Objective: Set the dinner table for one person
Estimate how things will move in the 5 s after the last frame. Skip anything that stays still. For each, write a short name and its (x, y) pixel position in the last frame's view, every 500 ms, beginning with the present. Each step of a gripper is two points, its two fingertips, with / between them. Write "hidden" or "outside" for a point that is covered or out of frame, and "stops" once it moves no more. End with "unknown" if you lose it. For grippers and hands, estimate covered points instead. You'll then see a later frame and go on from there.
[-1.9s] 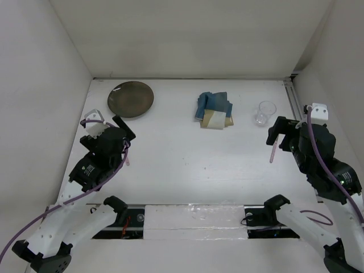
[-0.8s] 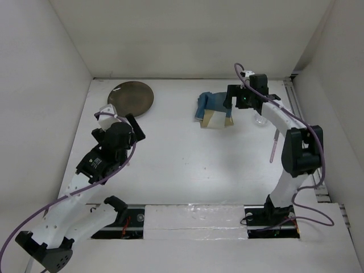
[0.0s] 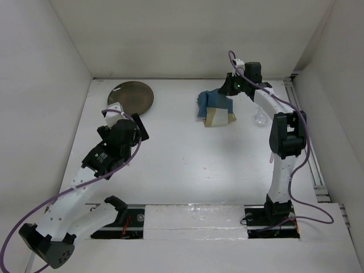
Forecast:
blue and tan placemat: (216, 108) (202, 116) (204, 141) (204, 142) (204, 142) (204, 142) (203, 141) (203, 141) (203, 141) (203, 139) (200, 127)
robot's left gripper: (119, 136)/(141, 128) (119, 136)/(141, 128) (120, 136)/(142, 128) (146, 136)/(166, 129) (171, 150)/(187, 143) (181, 148)/(186, 146) (181, 141)/(181, 141) (180, 137)/(181, 137) (180, 140)/(181, 140) stops
robot's right gripper: (219, 91)/(219, 91) (195, 120)/(195, 120) (192, 192)/(200, 174) (201, 157)/(220, 154) (209, 163)/(225, 163) (209, 166)/(226, 166) (204, 172)/(219, 173) (203, 169)/(215, 176) (209, 161)/(216, 173) (208, 159)/(212, 168) (210, 155)/(210, 155)

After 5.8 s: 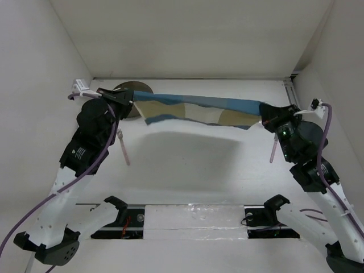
blue and tan placemat: (196, 110) (197, 113) (199, 111) (199, 116) (197, 118) (197, 118) stops
robot's left gripper: (132, 90)/(132, 89) (156, 68)/(157, 68) (152, 65)/(152, 65) (148, 123)/(158, 117) (163, 89)/(178, 79) (161, 130)/(176, 120) (162, 129)/(177, 120) (162, 129)/(177, 119) (162, 129)/(177, 119) (155, 113)/(171, 102) (119, 98)/(133, 83)
robot's right gripper: (263, 103)/(263, 103) (248, 77)/(248, 77) (248, 71)/(248, 71) (235, 118)/(249, 121) (216, 106)/(232, 110) (219, 125)/(235, 128) (219, 122)/(236, 124) (219, 121)/(235, 122) (219, 120)/(235, 122) (218, 105)/(236, 107) (225, 99)/(246, 95)

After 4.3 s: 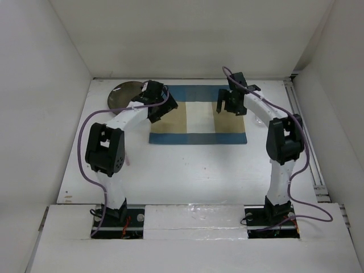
dark round plate: (131, 99) (131, 99) (131, 99) (131, 99) (131, 99) (131, 99) (133, 98) (129, 99) (128, 96) (142, 88) (176, 94)
robot's left gripper: (160, 118)/(176, 108) (120, 96)/(134, 81) (118, 104)/(130, 88) (108, 115)/(117, 99) (110, 115)/(119, 100) (116, 112)/(122, 101) (119, 109)/(120, 108) (114, 103)/(114, 102) (112, 105)/(112, 104) (121, 95)/(121, 94) (159, 99)/(159, 98)
robot's right gripper: (220, 112)/(236, 114) (217, 98)/(237, 94) (225, 109)/(246, 106) (222, 117)/(241, 112) (221, 123)/(240, 117) (220, 124)/(238, 119) (219, 124)/(237, 118) (219, 124)/(237, 118) (220, 124)/(237, 119) (220, 124)/(238, 119) (227, 119)/(246, 116)

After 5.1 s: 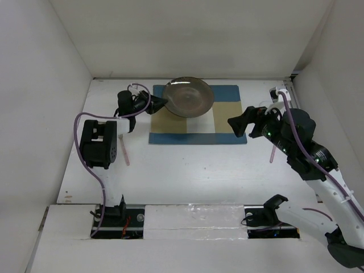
dark round plate: (188, 97) (198, 105) (198, 107) (199, 108) stops
clear drinking glass: (265, 113) (265, 113) (265, 113) (265, 113) (265, 113) (265, 113) (265, 113) (265, 113) (265, 112) (258, 106) (241, 87)
robot's left gripper: (167, 100)/(167, 99) (179, 109)/(179, 109) (180, 109)/(180, 108) (181, 110)/(181, 109) (180, 110)/(181, 105) (171, 106)/(174, 99) (147, 101)/(160, 87) (128, 128)/(147, 120) (125, 131)/(145, 124) stops
robot's right gripper: (229, 119)/(248, 115) (233, 119)/(252, 116) (234, 120)/(253, 116) (233, 120)/(252, 117) (233, 121)/(252, 117) (232, 121)/(251, 117) (248, 101)/(268, 106) (276, 94)/(293, 103) (273, 111)/(280, 115) (269, 110)/(270, 110) (246, 93)/(247, 93)

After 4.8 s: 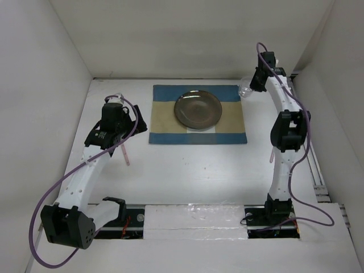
clear drinking glass: (246, 87) (234, 86) (229, 90) stops
pink-handled knife: (275, 143) hidden hidden hidden (275, 143) (275, 143) (275, 143) (270, 138) (259, 118) (235, 118) (233, 119)
robot's left gripper: (125, 131)/(145, 125) (126, 132)/(146, 126) (127, 131)/(147, 126) (128, 131)/(148, 126) (117, 131)/(137, 123) (115, 131)/(135, 122) stops
robot's right gripper: (255, 90)/(256, 90) (241, 88)/(242, 89) (237, 90)/(238, 90) (231, 84)/(244, 89) (252, 69)/(271, 75) (269, 127)/(286, 137) (267, 143)/(279, 152) (271, 146)/(272, 146) (258, 121)/(258, 121) (236, 123)/(237, 123) (234, 125)/(235, 125)

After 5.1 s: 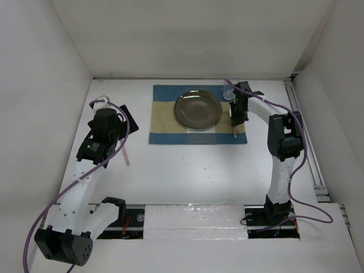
pink-handled fork: (123, 146) (123, 146) (123, 146) (123, 146) (123, 146) (123, 146) (127, 139) (138, 123) (155, 119) (163, 121) (164, 123)
robot's left gripper: (113, 131)/(133, 122) (113, 131)/(133, 122) (113, 131)/(134, 122) (113, 131)/(134, 122) (104, 146)/(120, 132) (112, 154)/(128, 142) (122, 149)/(124, 148) (128, 131)/(129, 130) (165, 126)/(166, 126) stops
robot's right gripper: (234, 125)/(235, 125) (234, 126)/(235, 126) (234, 127)/(235, 127) (230, 126)/(238, 126) (223, 124)/(232, 124) (213, 126)/(222, 125) (216, 120)/(225, 118) (215, 121)/(224, 119) (221, 119)/(230, 117) (221, 122)/(230, 120) (220, 123)/(229, 121)

